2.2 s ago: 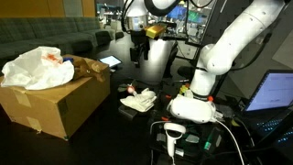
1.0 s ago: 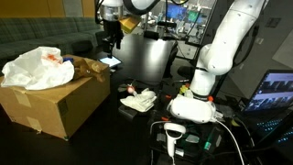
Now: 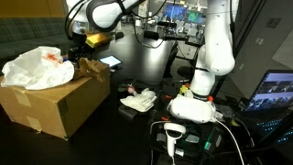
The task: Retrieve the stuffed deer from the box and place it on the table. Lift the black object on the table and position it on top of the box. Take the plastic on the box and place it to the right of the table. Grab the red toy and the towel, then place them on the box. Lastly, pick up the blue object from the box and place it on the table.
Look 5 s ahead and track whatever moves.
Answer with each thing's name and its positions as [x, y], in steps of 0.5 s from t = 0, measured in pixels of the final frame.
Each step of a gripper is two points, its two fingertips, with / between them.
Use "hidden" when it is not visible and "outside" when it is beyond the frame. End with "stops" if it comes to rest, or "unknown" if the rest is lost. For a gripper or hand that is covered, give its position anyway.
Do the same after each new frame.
brown stuffed deer: [88, 69] [88, 69] [88, 70] [89, 70] [92, 70] [101, 76] [105, 88] [98, 101] [92, 115] [102, 128] [116, 138]
gripper: [89, 60]/[77, 67] [91, 65]/[79, 72] [93, 69]/[81, 75] [90, 72]/[83, 76] [91, 73]/[88, 74] [103, 76]/[101, 77] [111, 91]/[109, 93] [103, 107]/[102, 110] [96, 112]/[94, 120] [97, 105]/[93, 121] [112, 108]/[107, 121]

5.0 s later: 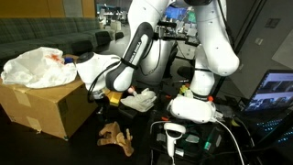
black rectangular block: [128, 112] [128, 112] [128, 112] [128, 112] [128, 111] [129, 108] [131, 101] [132, 93] [122, 75] [108, 59] [99, 61]
gripper: [112, 108]/[107, 121] [125, 107]/[119, 117] [128, 105]/[122, 114] [129, 107]/[124, 115] [130, 108]/[125, 115] [127, 109]/[124, 114] [131, 106]/[128, 111] [131, 92]/[128, 97] [122, 70]/[117, 74] [110, 57]/[104, 61] [101, 59]/[94, 62]

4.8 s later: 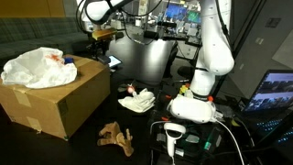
black rectangular block: [102, 59] [95, 63] [94, 66] stops
gripper: [104, 57]/[98, 61] [98, 63]/[91, 65] [98, 65]/[90, 68] [99, 62]/[87, 66] [96, 59]/[83, 63] [86, 59]/[71, 63] [75, 60]/[58, 65] [70, 63]/[55, 69] [66, 67]/[52, 74] [69, 73]/[57, 81] [67, 75]/[59, 80]

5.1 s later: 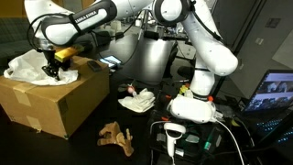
white plastic bag: [41, 70] [48, 64] [56, 58] [71, 54] [101, 55] [119, 63] [124, 72] [126, 75] [128, 75] [128, 77] [126, 78]
gripper: [66, 75]/[59, 80] [60, 75]/[59, 76] [63, 64]/[62, 65] [89, 56]/[88, 56] [114, 58]/[113, 59] [129, 66]/[128, 65] [128, 72]/[127, 72] [125, 74]/[124, 74] [128, 75]/[127, 74] [132, 78]/[129, 77] [138, 79]/[130, 77]

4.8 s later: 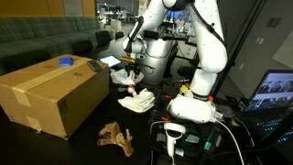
gripper: [135, 79]/[129, 77] [141, 81]/[132, 80] [142, 85]/[133, 83] [140, 81]/[130, 78] [138, 84]/[126, 81] [140, 92]/[128, 92] [138, 93]/[126, 94] [137, 94]/[126, 96] [137, 95]/[126, 97] [137, 92]/[127, 94] [137, 91]/[128, 92]

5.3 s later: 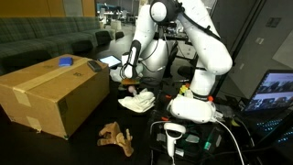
red plush radish with green leaves: [128, 89] [128, 88] [127, 88] [125, 84] [124, 79] [117, 65] [102, 53] [73, 57] [44, 67] [39, 73] [42, 78]
gripper: [137, 91]/[128, 91] [134, 91]/[131, 91] [132, 90]/[130, 90] [129, 86]/[127, 86] [130, 79]/[128, 80] [128, 66]/[125, 67] [113, 52]/[110, 53] [85, 53]/[81, 54] [57, 64]/[52, 66] [48, 68]/[44, 70] [56, 76]/[53, 78]

